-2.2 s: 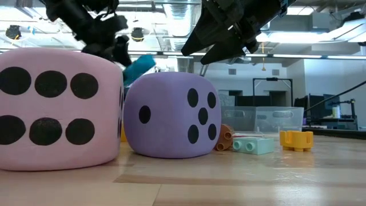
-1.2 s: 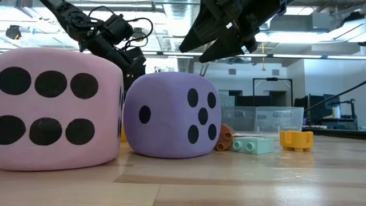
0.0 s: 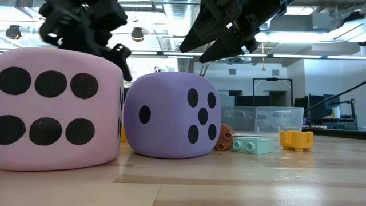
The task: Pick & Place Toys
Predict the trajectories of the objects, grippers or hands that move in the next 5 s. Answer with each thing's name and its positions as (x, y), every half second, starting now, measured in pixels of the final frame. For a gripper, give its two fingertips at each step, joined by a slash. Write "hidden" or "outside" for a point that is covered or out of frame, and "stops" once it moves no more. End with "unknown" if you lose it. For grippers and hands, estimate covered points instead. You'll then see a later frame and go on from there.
purple foam die: (172, 115) (172, 115) (176, 115) (181, 115) stops
yellow toy brick: hidden hidden hidden hidden hidden (138, 55) (137, 80) (130, 101) (127, 106) stops
robot's left gripper: (128, 83)/(105, 77) (109, 121)/(79, 121) (100, 122)/(69, 122) (94, 122)/(81, 122) (118, 69)/(110, 69) (144, 38)/(146, 39) (142, 78)/(145, 80) (139, 89)/(142, 93) (152, 50)/(149, 38) (157, 35)/(148, 20) (170, 36)/(169, 24)
robot's right gripper: (183, 50)/(200, 61) (183, 50)/(200, 61) (184, 52)/(201, 61) (184, 52)/(201, 62) (184, 52)/(201, 61) (183, 52)/(201, 62) (183, 52)/(201, 61) (183, 51)/(200, 61) outside/(237, 7) (267, 24)/(265, 40) (233, 64)/(220, 84)

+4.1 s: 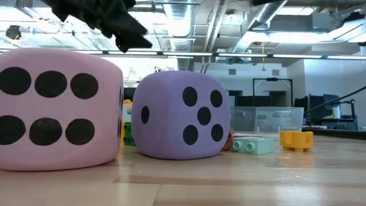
pink foam die: (50, 109) (50, 109) (50, 109) (50, 109) (50, 109) (50, 109) (50, 109) (50, 109) (65, 98) (47, 106) (47, 106)
purple foam die: (181, 115) (181, 115) (181, 115) (181, 115) (181, 115) (181, 115) (181, 115) (181, 115) (192, 115) (195, 116) (195, 116)
brown round toy brick: (222, 137) (222, 137) (222, 137) (222, 137) (222, 137) (222, 137) (222, 137) (222, 137) (234, 138) (242, 138) (242, 138)
mint toy brick: (253, 145) (253, 145) (253, 145) (253, 145) (253, 145) (253, 145) (253, 145) (253, 145) (270, 146) (280, 147) (280, 147)
robot's left gripper: (151, 44)/(145, 30) (164, 34)/(159, 21) (170, 37)/(169, 26) (166, 39)/(166, 22) (166, 40)/(166, 39) (154, 5)/(154, 5) (190, 2)/(190, 2) (157, 25)/(157, 25) (149, 93)/(149, 93) (148, 108)/(148, 108) (145, 108)/(145, 108)
robot's right gripper: outside/(257, 3) (258, 42)/(257, 57) (234, 60)/(215, 84) (219, 74)/(204, 83) (200, 62)/(195, 83) (218, 50)/(210, 71) (222, 66)/(215, 86) (227, 87)/(222, 102) (225, 83)/(220, 99) (234, 82)/(224, 97) (230, 69)/(220, 88)

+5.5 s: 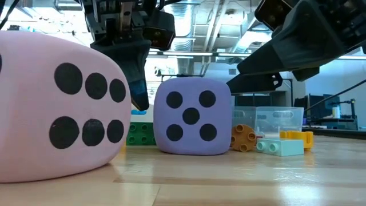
purple foam die: (193, 116) (193, 116) (193, 116) (193, 116) (197, 115) (205, 114) (208, 113) (207, 111) (201, 113) (203, 116) (209, 115)
brown round toy brick: (242, 138) (242, 138) (242, 138) (242, 138) (245, 138) (248, 138) (248, 138) (252, 138) (257, 139) stops
mint toy brick: (280, 147) (280, 147) (280, 147) (280, 147) (282, 147) (286, 147) (287, 147) (291, 147) (297, 148) stops
robot's left gripper: (144, 108)/(144, 108) (139, 107)/(139, 107) (137, 107)/(137, 107) (138, 107)/(138, 107) (153, 100)/(153, 100) (164, 92)/(164, 92) (168, 93)/(168, 93) (172, 94)/(172, 94) (174, 95)/(174, 95) (166, 96)/(166, 96) (164, 94)/(164, 94)
robot's right gripper: (237, 71)/(222, 90) (224, 74)/(217, 96) (227, 72)/(217, 97) (223, 74)/(217, 96) (223, 71)/(217, 96) (226, 80)/(220, 102) (232, 81)/(222, 101) (242, 70)/(223, 91) (242, 54)/(219, 81) (224, 77)/(219, 93) (224, 77)/(219, 94)

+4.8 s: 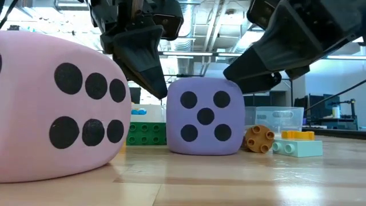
purple foam die: (205, 116) (215, 115) (213, 116) (213, 112) (211, 86) (210, 66) (216, 26) (222, 16) (224, 53) (228, 73) (230, 78)
robot's left gripper: (163, 95)/(163, 95) (175, 87)/(175, 87) (175, 88)/(175, 88) (172, 87)/(172, 87) (171, 89)/(171, 89) (139, 110)/(139, 110) (115, 102)/(115, 102) (124, 24)/(124, 24) (121, 22)/(121, 22) (123, 25)/(123, 25) (124, 25)/(124, 25)
robot's right gripper: (224, 76)/(219, 94) (225, 77)/(220, 94) (213, 127)/(211, 128) (203, 138)/(200, 128) (203, 113)/(199, 112) (198, 77)/(198, 90) (208, 36)/(217, 47) (213, 21)/(227, 26) (219, 63)/(232, 65) (226, 82)/(235, 79) (232, 82)/(237, 79)

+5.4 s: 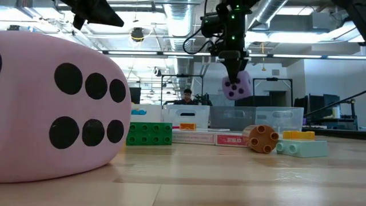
purple foam die: (237, 86) (235, 86) (227, 91) (234, 92) (222, 90) (222, 89) (228, 101) (233, 113) (236, 117) stops
robot's left gripper: (124, 25)/(124, 25) (124, 25)/(124, 25) (124, 24)/(124, 24) (124, 24)/(124, 24) (125, 24)/(125, 24) (125, 23)/(125, 23) (125, 23)/(125, 23) (125, 23)/(125, 23) (126, 24)/(126, 24) (151, 31)/(151, 31) (169, 14)/(169, 14)
robot's right gripper: (233, 83)/(238, 80) (233, 83)/(237, 80) (225, 88)/(231, 82) (231, 88)/(233, 83) (218, 86)/(223, 81) (218, 81)/(229, 86) (218, 79)/(228, 84) (200, 41)/(208, 51) (250, 7)/(250, 32) (280, 29)/(263, 63) (258, 57)/(247, 102)

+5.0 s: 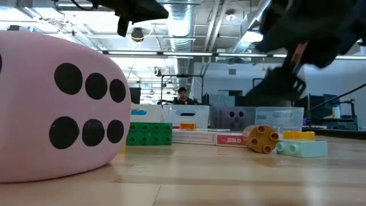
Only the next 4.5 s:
brown round toy brick: (261, 139) (177, 140) (143, 155) (66, 177) (29, 177) stops
mint toy brick: (302, 148) (315, 149) stops
robot's left gripper: (169, 14)/(169, 14) (167, 17)/(167, 17) (162, 7)/(162, 7) (169, 3)/(169, 3) (168, 2)/(168, 2) (168, 1)/(168, 1) (168, 3)/(168, 3) stops
robot's right gripper: (258, 57)/(247, 102) (301, 118)/(288, 128) (301, 87)/(281, 116) (345, 95)/(315, 123) (338, 100)/(303, 117) (313, 103)/(290, 117) (311, 104)/(288, 117) (311, 104)/(288, 117) (307, 112)/(288, 119) (300, 83)/(284, 92)

